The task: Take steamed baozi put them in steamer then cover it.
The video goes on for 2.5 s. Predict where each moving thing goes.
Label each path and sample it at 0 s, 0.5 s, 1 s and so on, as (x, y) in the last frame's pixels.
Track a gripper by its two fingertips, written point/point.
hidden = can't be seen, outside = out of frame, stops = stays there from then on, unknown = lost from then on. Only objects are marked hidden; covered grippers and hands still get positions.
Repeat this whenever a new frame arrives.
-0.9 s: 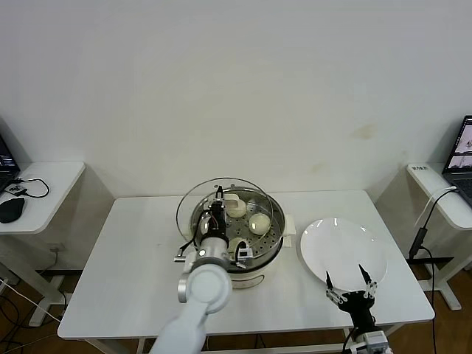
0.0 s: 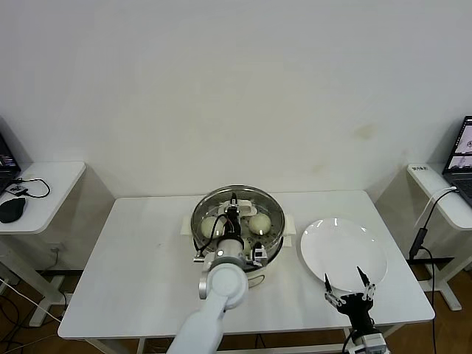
robot's left gripper: (236, 196)/(236, 198) (238, 198)/(238, 200) (238, 196)/(239, 205) (236, 193)/(240, 215) (193, 210)/(215, 231) (132, 259)/(167, 265)
robot's right gripper: (359, 268)/(328, 273) (358, 268)/(327, 274) (357, 268)/(326, 274) (358, 270)/(327, 276) (354, 274)/(323, 280) (352, 283)/(322, 291)

